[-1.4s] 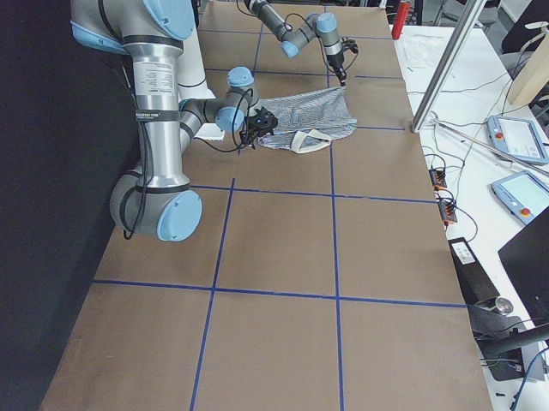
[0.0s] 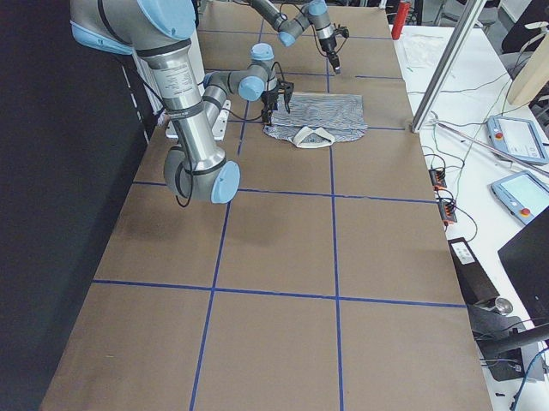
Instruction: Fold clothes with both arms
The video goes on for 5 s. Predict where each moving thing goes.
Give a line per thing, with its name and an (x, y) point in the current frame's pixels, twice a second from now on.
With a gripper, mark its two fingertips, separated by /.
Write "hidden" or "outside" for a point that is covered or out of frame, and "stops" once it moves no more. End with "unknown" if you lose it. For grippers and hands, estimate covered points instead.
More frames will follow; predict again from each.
robot's right gripper: (275, 111)/(270, 126) (273, 109)/(274, 121) (271, 114)/(274, 125) (269, 119)/(271, 129) (267, 123)/(270, 133) (262, 137)/(265, 147) (264, 128)/(267, 138) (276, 118)/(279, 128) (280, 120)/(281, 128) (280, 120)/(281, 128) (281, 125)/(281, 125)

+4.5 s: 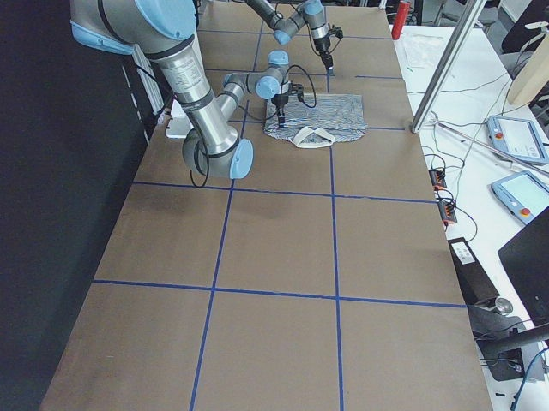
robot's right gripper: (280, 121)/(281, 128) (281, 125)/(281, 125) (280, 130)/(280, 130) (276, 128)/(276, 135) (283, 120)/(284, 133) (292, 121)/(294, 133) (293, 125)/(295, 137) (293, 122)/(295, 134) (293, 125)/(295, 132) (294, 128)/(294, 128) (296, 122)/(296, 122)

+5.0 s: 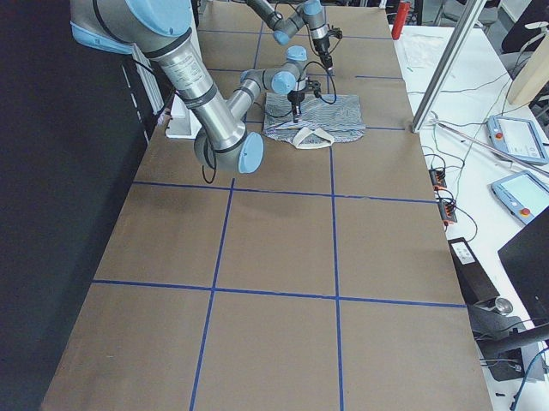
robot's right gripper: (296, 122)/(296, 122) (297, 125)/(297, 125) (294, 131)/(294, 136) (293, 132)/(294, 138) (308, 118)/(310, 129) (314, 125)/(317, 136) (316, 140)/(320, 152) (317, 136)/(320, 148) (303, 121)/(297, 135) (282, 123)/(273, 133) (273, 127)/(263, 136)

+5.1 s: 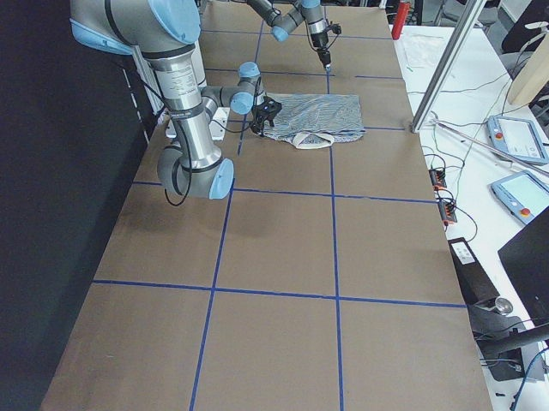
robot's left gripper: (326, 72)/(328, 74) (326, 72)/(328, 74) (326, 72)/(328, 74) (325, 71)/(327, 73) (298, 79)/(301, 80) (272, 93)/(276, 95) (264, 95)/(269, 98) (261, 96)/(264, 99) (263, 98)/(263, 98) (263, 95)/(263, 95) (251, 87)/(251, 87)
robot's right gripper: (272, 127)/(263, 137) (270, 131)/(264, 137) (268, 135)/(268, 136) (270, 132)/(269, 132) (268, 132)/(268, 132) (267, 132)/(267, 132) (267, 131)/(267, 131) (267, 131)/(267, 131) (267, 131)/(266, 132) (267, 131)/(266, 131) (251, 125)/(250, 125)

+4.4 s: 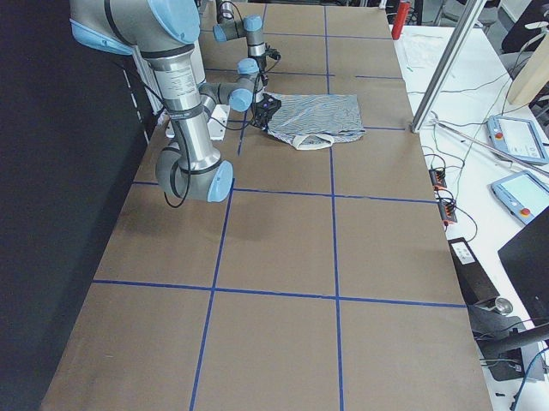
striped shirt with white collar: (313, 119) (308, 122) (302, 125) (298, 127) (302, 127) (305, 127) stops
robot's left gripper: (263, 95)/(263, 95) (255, 90)/(255, 90) (247, 75)/(247, 75) (275, 76)/(275, 76) (297, 78)/(297, 78) (319, 88)/(320, 88) (334, 80)/(336, 82) (320, 93)/(320, 94) (308, 114)/(308, 114) (317, 114)/(317, 114) (341, 109)/(341, 109)
robot's right gripper: (267, 131)/(267, 132) (255, 127)/(255, 128) (251, 113)/(250, 113) (279, 111)/(279, 111) (305, 115)/(304, 115) (330, 125)/(329, 126) (350, 122)/(341, 132) (347, 121)/(336, 135) (345, 122)/(335, 137) (344, 122)/(334, 138) (340, 122)/(329, 137)

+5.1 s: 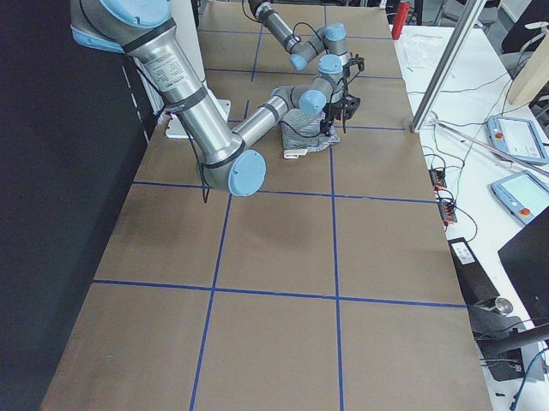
robot's left gripper: (346, 105)/(346, 105) (346, 85)/(346, 85) (341, 73)/(341, 73) (340, 72)/(340, 72) (338, 70)/(338, 70) (341, 52)/(341, 52) (344, 20)/(344, 20) outside outside outside outside
robot's right gripper: (338, 121)/(328, 136) (324, 120)/(315, 134) (318, 128)/(317, 131) (332, 129)/(332, 129) (356, 134)/(356, 134) (366, 173)/(366, 173) (351, 241)/(351, 241) (333, 265)/(336, 279) (326, 256)/(331, 285) (321, 257)/(325, 286) (307, 257)/(310, 286)

